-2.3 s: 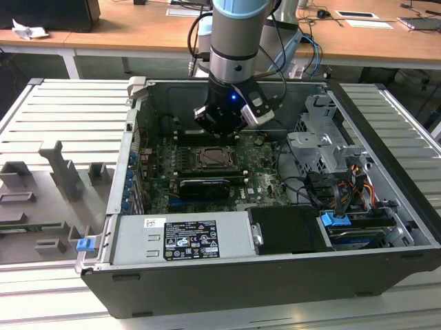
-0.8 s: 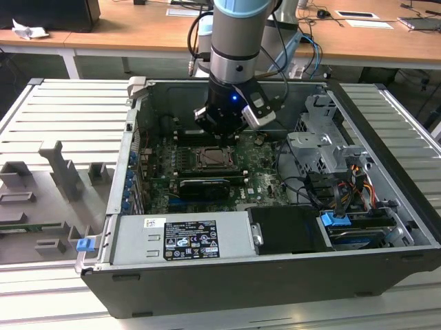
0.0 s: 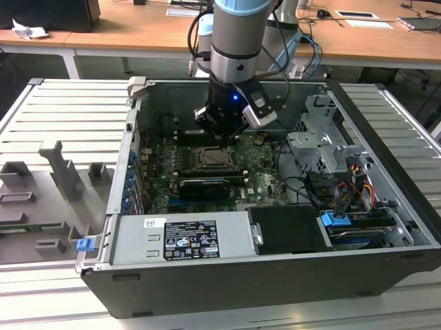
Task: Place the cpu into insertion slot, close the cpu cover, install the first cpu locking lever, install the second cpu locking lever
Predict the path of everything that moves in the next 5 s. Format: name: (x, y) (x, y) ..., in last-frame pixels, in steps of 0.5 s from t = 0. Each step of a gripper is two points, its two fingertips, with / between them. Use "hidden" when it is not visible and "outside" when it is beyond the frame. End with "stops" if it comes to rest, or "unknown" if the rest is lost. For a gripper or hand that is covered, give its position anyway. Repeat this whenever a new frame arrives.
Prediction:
gripper: (223, 148)/(223, 148) (224, 151)/(223, 151) (224, 153)/(224, 153) (224, 153)/(224, 153) (224, 156)/(224, 156) (225, 159)/(224, 159) (224, 162)/(224, 162) (225, 164)/(224, 164) (225, 165)/(224, 165) (218, 165)/(217, 165) (209, 166)/(209, 166)

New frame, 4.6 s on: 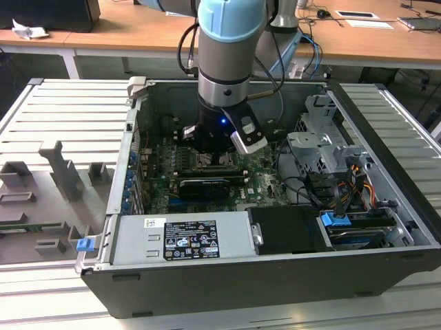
gripper: (215, 165)/(215, 165) (209, 167)/(208, 167) (208, 169)/(208, 169) (208, 169)/(208, 169) (206, 169)/(206, 169) (205, 169)/(205, 169) (202, 168)/(202, 168) (200, 167)/(200, 167) (199, 167)/(199, 167) stops

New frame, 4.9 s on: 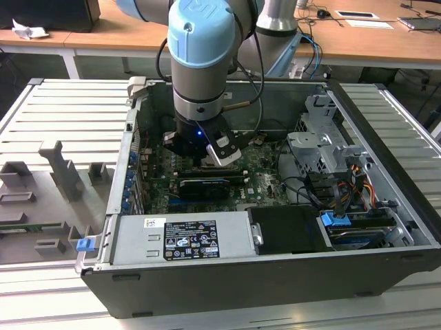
gripper: (197, 166)/(197, 166) (196, 166)/(196, 166) (196, 164)/(196, 164) (196, 158)/(196, 158) (196, 152)/(196, 152) (196, 148)/(196, 148) (196, 146)/(196, 146) (199, 146)/(199, 146) (207, 148)/(207, 148) (209, 153)/(209, 153) (210, 161)/(210, 161)

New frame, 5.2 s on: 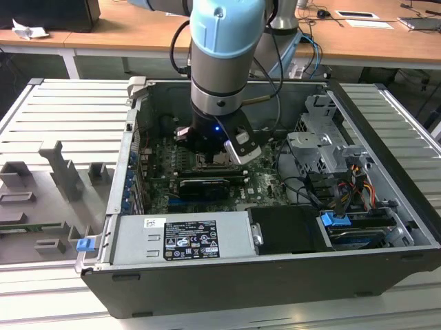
gripper: (209, 162)/(209, 162) (204, 165)/(204, 165) (203, 166)/(203, 166) (203, 166)/(203, 166) (203, 166)/(203, 166) (203, 166)/(203, 166) (203, 166)/(202, 166) (202, 167)/(202, 167) stops

